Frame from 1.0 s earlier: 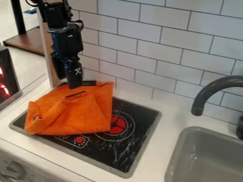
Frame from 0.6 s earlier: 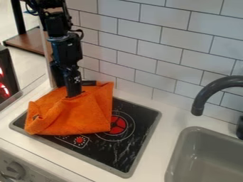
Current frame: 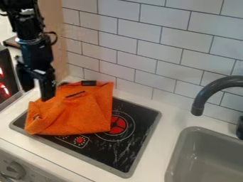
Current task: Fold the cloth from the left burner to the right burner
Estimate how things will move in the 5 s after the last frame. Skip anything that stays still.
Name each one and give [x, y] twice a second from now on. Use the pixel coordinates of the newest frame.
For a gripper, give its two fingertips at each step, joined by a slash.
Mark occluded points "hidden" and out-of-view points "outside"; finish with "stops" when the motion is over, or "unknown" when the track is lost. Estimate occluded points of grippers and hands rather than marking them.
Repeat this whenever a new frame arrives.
orange cloth: [74, 110] [74, 110] [74, 110] [74, 110] [74, 110] [73, 110] [69, 109] [69, 110] [70, 108] [78, 107] [89, 104]
black robot gripper: [27, 90]/[47, 100] [12, 95]/[38, 103] [12, 103]/[39, 109] [16, 109]/[43, 113] [22, 112]/[47, 114] [27, 114]/[46, 115] [34, 116]/[39, 116] [35, 114]/[39, 114] [41, 102]/[46, 103] [62, 93]/[67, 93] [90, 95]/[96, 95]

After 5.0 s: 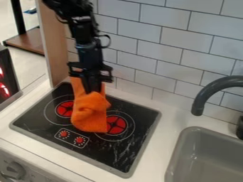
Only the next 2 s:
orange cloth: [89, 104] [93, 105] [95, 105] [92, 105] [91, 105]
black robot gripper: [90, 95]/[96, 95] [97, 106]/[102, 107] [101, 112]/[106, 113] [96, 107]/[113, 114] [96, 97]/[118, 108]

